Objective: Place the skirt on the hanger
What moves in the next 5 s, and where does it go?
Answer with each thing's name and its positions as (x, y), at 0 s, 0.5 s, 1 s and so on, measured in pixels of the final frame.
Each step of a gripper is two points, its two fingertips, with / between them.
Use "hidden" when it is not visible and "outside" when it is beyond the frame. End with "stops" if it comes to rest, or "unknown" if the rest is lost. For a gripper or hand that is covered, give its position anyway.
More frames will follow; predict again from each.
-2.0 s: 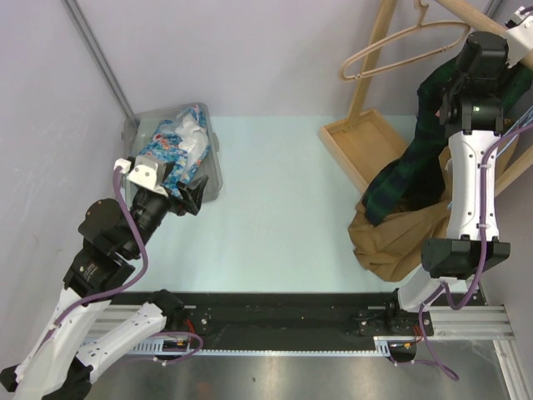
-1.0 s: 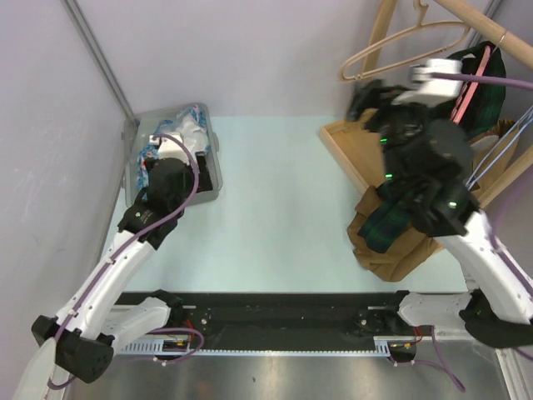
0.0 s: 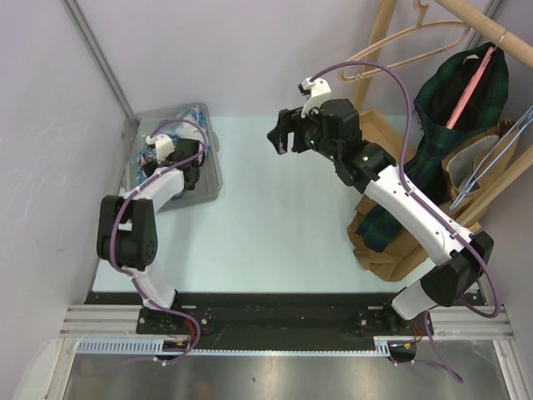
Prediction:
blue floral skirt: (174, 152) (173, 153) (174, 154) (179, 164) (200, 151) (231, 155) (239, 158) (238, 156) (235, 155) (243, 166) (262, 188)
robot's left gripper: (152, 188)/(170, 176) (160, 186)/(170, 181) (167, 186)/(167, 186) (182, 152)/(182, 152) (173, 83)/(173, 83) (224, 81)/(224, 81) (234, 87)/(234, 87) (222, 83)/(222, 83) (220, 82)/(220, 82) (204, 90)/(204, 90) (199, 156)/(199, 156)
robot's right gripper: (270, 135)/(293, 127) (284, 133)/(306, 128) (290, 128)/(312, 123) (293, 129)/(316, 125) (290, 137)/(314, 130) (279, 156)/(303, 140) (268, 186)/(287, 171) (287, 177)/(308, 166) (279, 190)/(293, 181) (309, 186)/(309, 186) (348, 152)/(348, 152)

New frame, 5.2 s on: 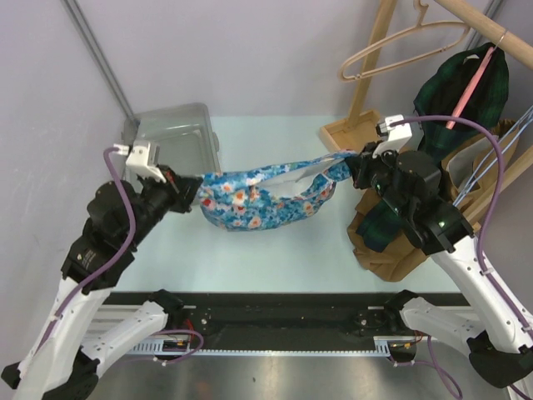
blue floral skirt: (268, 195) (271, 176) (275, 157) (277, 140) (285, 189) (284, 207) (286, 209) stops
robot's left gripper: (200, 176)/(200, 176) (212, 214)/(212, 214) (227, 174)/(227, 174) (223, 122)/(223, 122) (234, 216)/(235, 216) (220, 229)/(243, 226) (237, 248)/(252, 245) (248, 226)/(248, 226) (248, 216)/(257, 214) (255, 209)/(264, 206) (249, 213)/(259, 211)
robot's right gripper: (349, 156)/(349, 156) (343, 178)/(343, 178) (331, 157)/(331, 157) (350, 107)/(350, 107) (339, 219)/(339, 219) (330, 231)/(351, 228) (306, 233)/(324, 226) (302, 231)/(319, 225) (290, 233)/(306, 225) (275, 243)/(289, 234) (261, 232)/(274, 224)

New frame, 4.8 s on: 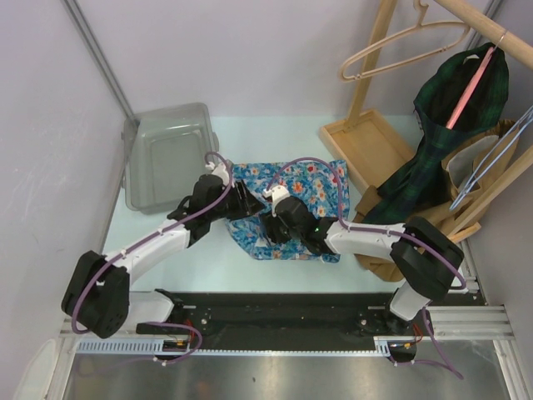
robot's left gripper: (254, 208)/(264, 205) (231, 223)/(244, 221) (217, 244)/(232, 241) (215, 248)/(230, 245) (213, 244)/(228, 240) (227, 236)/(242, 236) (248, 220)/(262, 223) (254, 222)/(269, 227) (263, 226)/(268, 228) (256, 226)/(268, 231) (254, 233)/(267, 239)
robot's right gripper: (265, 235)/(279, 226) (259, 239)/(270, 231) (253, 260)/(261, 252) (251, 261)/(256, 254) (250, 241)/(256, 237) (260, 220)/(266, 217) (270, 219)/(277, 216) (277, 214)/(285, 211) stops

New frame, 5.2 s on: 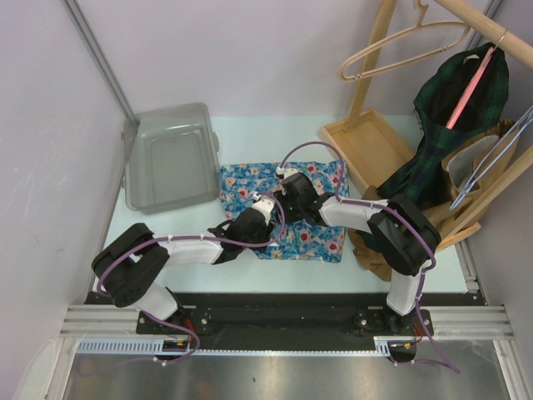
blue floral skirt: (286, 210) (286, 210) (286, 210) (284, 214) (281, 220) stops
robot's left gripper: (256, 233)/(269, 239) (261, 230)/(270, 234) (259, 233)/(259, 233) (242, 241)/(242, 241) (206, 261)/(227, 256) (204, 250)/(227, 244) (210, 239)/(235, 236) (215, 236)/(240, 234) (218, 233)/(244, 232) stops
robot's right gripper: (278, 217)/(286, 215) (278, 217)/(286, 215) (277, 217)/(286, 214) (277, 219)/(288, 215) (285, 193)/(305, 186) (326, 122)/(353, 122) (339, 27)/(370, 38) (358, 51)/(386, 63) (365, 55)/(394, 68) (367, 31)/(396, 48) (361, 40)/(387, 57)

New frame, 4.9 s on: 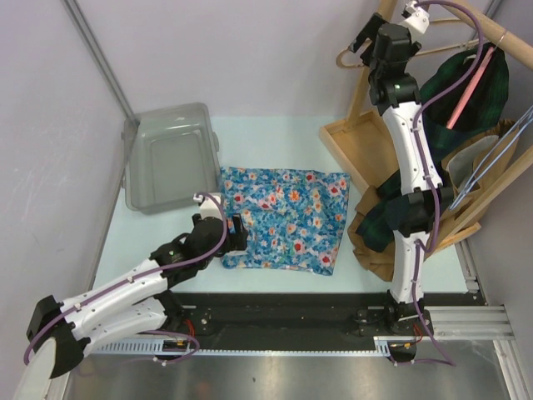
blue floral skirt: (281, 220) (281, 220) (281, 220) (281, 220) (281, 220) (281, 220) (281, 220) (281, 220) (278, 222) (270, 227) (265, 231)
beige hanger: (411, 39) (429, 44) (415, 53) (417, 55) (440, 60) (409, 79) (327, 152) (304, 189) (298, 214) (291, 231) (287, 241)
robot's left gripper: (221, 232)/(246, 231) (222, 232)/(247, 232) (223, 232)/(248, 232) (223, 231)/(249, 231) (223, 231)/(249, 231) (221, 233)/(247, 232) (215, 250)/(241, 246) (221, 259)/(234, 255) (211, 261)/(211, 261) (178, 255)/(189, 247) (174, 243)/(190, 230)
robot's right gripper: (361, 37)/(387, 54) (370, 47)/(394, 62) (396, 51)/(415, 63) (398, 62)/(413, 71) (397, 59)/(408, 66) (377, 58)/(390, 63) (301, 164)/(312, 159) (293, 218)/(300, 209) (298, 239)/(303, 230) (294, 269)/(296, 260) (291, 264)/(294, 255)

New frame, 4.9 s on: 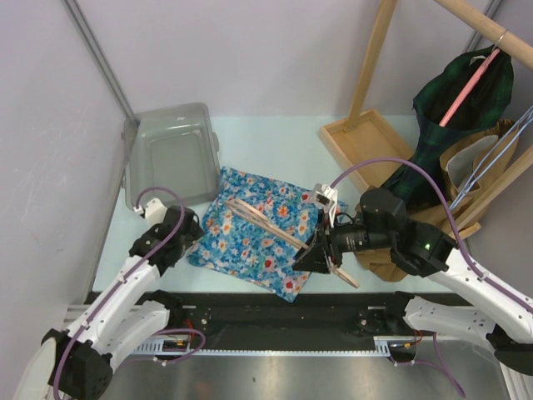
beige hanger: (288, 240) (285, 242) (281, 244) (278, 247) (277, 251) (277, 255) (276, 251) (274, 248) (271, 246) (260, 263) (249, 279)
grey plastic bin: (172, 157) (166, 155) (160, 152) (156, 150) stops
robot's left gripper: (172, 246)/(193, 229) (165, 235)/(179, 220) (144, 221)/(160, 202) (160, 225)/(179, 205) (208, 211)/(223, 222) (224, 221)/(226, 248) (234, 238)/(233, 248) (233, 233)/(233, 243) (234, 230)/(235, 239) (237, 220)/(237, 220) (223, 212)/(231, 213)
robot's right gripper: (292, 267)/(295, 257) (287, 263)/(290, 254) (282, 270)/(285, 262) (281, 266)/(285, 259) (294, 269)/(292, 263) (304, 276)/(299, 271) (300, 274)/(294, 268) (290, 257)/(289, 245) (280, 253)/(289, 230) (271, 256)/(283, 233) (263, 287)/(269, 268)

